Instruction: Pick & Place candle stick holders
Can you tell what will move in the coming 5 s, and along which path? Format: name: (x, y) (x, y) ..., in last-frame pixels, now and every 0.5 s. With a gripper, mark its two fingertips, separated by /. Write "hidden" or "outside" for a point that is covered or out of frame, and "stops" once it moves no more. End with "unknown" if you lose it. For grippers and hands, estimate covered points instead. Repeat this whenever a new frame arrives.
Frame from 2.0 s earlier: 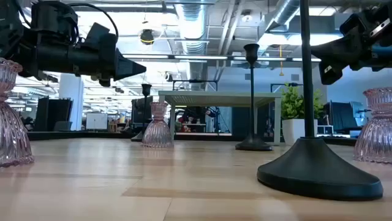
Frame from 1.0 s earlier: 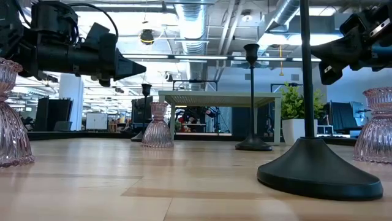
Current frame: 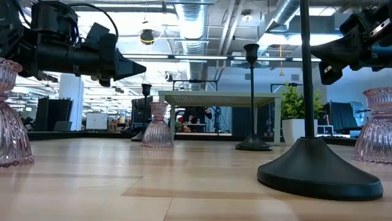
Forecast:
robot's left gripper: (145, 70)/(146, 69) (145, 70)/(146, 69) (145, 70)/(146, 69) (145, 69)/(146, 69) (137, 60)/(137, 60) (127, 65)/(127, 65) stops

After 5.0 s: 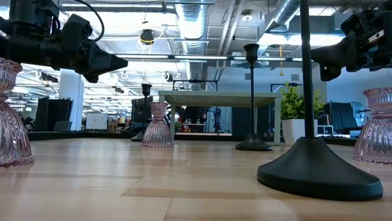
robot's left gripper: (127, 63)/(127, 63) (127, 63)/(127, 63) (127, 63)/(127, 63) (127, 63)/(127, 63) (127, 63)/(127, 63) (127, 63)/(127, 63) (127, 68)/(127, 68) (127, 70)/(127, 70) (127, 80)/(127, 80) (129, 72)/(129, 71) (126, 51)/(126, 51)
robot's right gripper: (308, 56)/(308, 56) (307, 46)/(307, 46) (310, 43)/(310, 43) (312, 37)/(312, 37) (311, 35)/(311, 35) (311, 37)/(311, 37) (311, 37)/(311, 37) (312, 36)/(312, 36) (312, 36)/(312, 36) (313, 32)/(313, 32) (313, 21)/(313, 21)

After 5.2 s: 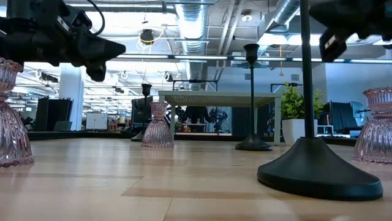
black metal candlestick holder: (309, 92) (309, 92) (309, 92) (309, 92) (309, 92) (309, 92) (309, 92) (296, 92) (286, 91) (277, 90) (269, 89)
robot's left gripper: (123, 47)/(123, 47) (101, 21)/(100, 20) (99, 20)/(99, 19) (99, 20)/(99, 19) (99, 20)/(99, 20) (99, 20)/(99, 20) (99, 21)/(99, 20) (100, 30)/(100, 29) stops
robot's right gripper: (309, 9)/(309, 9) outside outside (312, 9)/(309, 12) (338, 2)/(313, 29) (334, 6)/(314, 31) (335, 1)/(316, 28) (313, 42)/(292, 71) (334, 83)/(310, 107) (295, 113)/(282, 127) (264, 101)/(255, 117)

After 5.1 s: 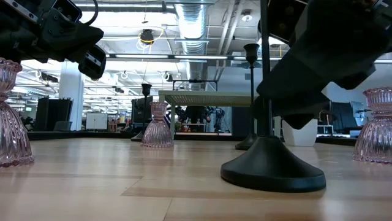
black metal candlestick holder: (267, 89) (259, 77) (248, 34) (226, 44) (221, 50) (218, 52) (216, 52) (215, 52) (216, 52) (215, 53) (214, 56)
robot's left gripper: (100, 33)/(99, 32) (100, 33)/(99, 32) (106, 35)/(106, 34) (143, 24)/(143, 23) (185, 26)/(181, 20) (206, 30)/(201, 16) (217, 11)/outside (229, 8)/outside (228, 5)/(227, 0) (228, 3)/(227, 1) (227, 8)/(227, 6)
robot's right gripper: (258, 95)/(251, 112) (252, 96)/(251, 99) (238, 42)/(238, 43) (219, 59)/(219, 59) (214, 72)/(214, 72) (209, 81)/(209, 81) (209, 81)/(209, 81) (209, 81)/(209, 81) (209, 80)/(209, 81) (209, 80)/(209, 81) (218, 71)/(217, 77)

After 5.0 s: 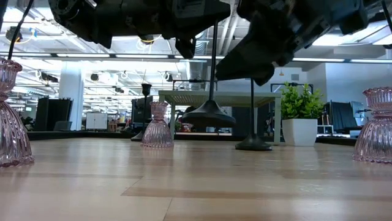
black metal candlestick holder: (214, 56) (203, 45) (192, 34) (187, 43) (190, 59) (191, 63) stops
robot's left gripper: (227, 8)/(227, 6) (212, 9)/(211, 8) (191, 2)/(191, 2) (194, 25)/(194, 24) (194, 53)/(194, 53) (195, 53)/(196, 53) (195, 56)/(195, 56) (194, 59)/(196, 58) (194, 59)/(198, 56) (193, 60)/(199, 55) (193, 55)/(198, 50)
robot's right gripper: (218, 71)/(217, 77) (261, 86)/(261, 87) (267, 91)/(266, 91) (270, 88)/(270, 88) stops

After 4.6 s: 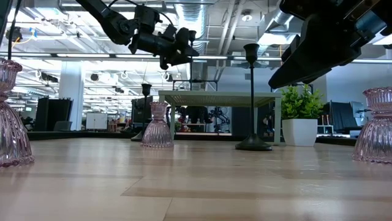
robot's left gripper: (193, 60)/(199, 55) (192, 51)/(197, 46) (178, 49)/(183, 42) (174, 44)/(173, 39) outside outside outside outside (114, 24)/(113, 24) (115, 24)/(114, 24) (118, 24)/(117, 24)
robot's right gripper: (271, 86)/(271, 86) (271, 86)/(271, 86) (271, 86)/(271, 86) (271, 85)/(271, 85) (279, 76)/(279, 76) (281, 73)/(281, 73) (270, 77)/(270, 77) (254, 84)/(257, 86) (247, 91)/(256, 95) (253, 90)/(259, 94) (253, 90)/(258, 93)

